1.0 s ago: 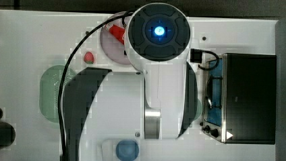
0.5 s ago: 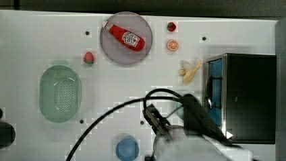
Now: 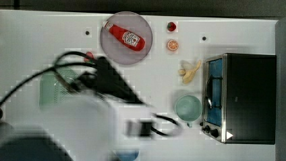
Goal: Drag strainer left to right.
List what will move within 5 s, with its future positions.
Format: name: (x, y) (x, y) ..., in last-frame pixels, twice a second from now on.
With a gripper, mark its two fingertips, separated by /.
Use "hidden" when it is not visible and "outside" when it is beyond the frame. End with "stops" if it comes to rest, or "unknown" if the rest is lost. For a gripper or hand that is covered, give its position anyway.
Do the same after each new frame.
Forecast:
green oval strainer: (60, 93) (60, 93) (60, 93) (62, 94) (65, 95) (73, 94) (89, 93) (112, 95) (133, 96) (145, 96) (152, 95)
gripper: (115, 112)/(92, 84) (65, 116)/(56, 94) (57, 113)/(53, 92) (71, 111)/(70, 92) (82, 108)/(82, 90) (88, 106)/(88, 89) (103, 102)/(104, 84) (124, 106)/(126, 88) (145, 106)/(146, 88) (159, 107)/(160, 89) (164, 105)/(165, 87)

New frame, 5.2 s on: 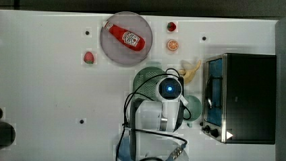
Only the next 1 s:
gripper: (164, 105)/(164, 88) (159, 106)/(150, 88) (177, 97)/(160, 72)

